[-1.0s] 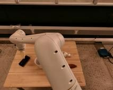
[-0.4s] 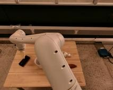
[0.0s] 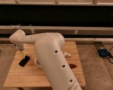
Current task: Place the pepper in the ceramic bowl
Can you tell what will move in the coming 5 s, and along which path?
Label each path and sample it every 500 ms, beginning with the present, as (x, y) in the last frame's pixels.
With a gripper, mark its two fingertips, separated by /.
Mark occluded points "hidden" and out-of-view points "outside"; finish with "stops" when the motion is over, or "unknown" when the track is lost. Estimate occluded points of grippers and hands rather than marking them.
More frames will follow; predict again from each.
robot's right gripper: (23, 58)/(23, 48) (23, 58)/(23, 48) (23, 58)/(23, 48) (25, 57)/(25, 48) (34, 56)/(34, 46) (44, 57)/(45, 46) (52, 60)/(54, 49) (60, 67)/(62, 56) (63, 71)/(65, 60) (65, 70)/(67, 60) (66, 71)/(68, 61)

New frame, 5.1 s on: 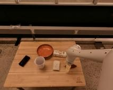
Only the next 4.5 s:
dark red pepper: (71, 66) (71, 66) (71, 67) (69, 64) (61, 55) (52, 48) (46, 45) (46, 47) (46, 51) (46, 51)
robot's right gripper: (66, 71)/(68, 61) (66, 70)/(67, 64) (67, 67)/(67, 66) (65, 64)/(65, 64) (56, 55)/(56, 54) (47, 49)/(47, 48) (42, 49)/(41, 44) (42, 52)/(40, 43) (41, 52)/(39, 43) (40, 53)/(38, 43)

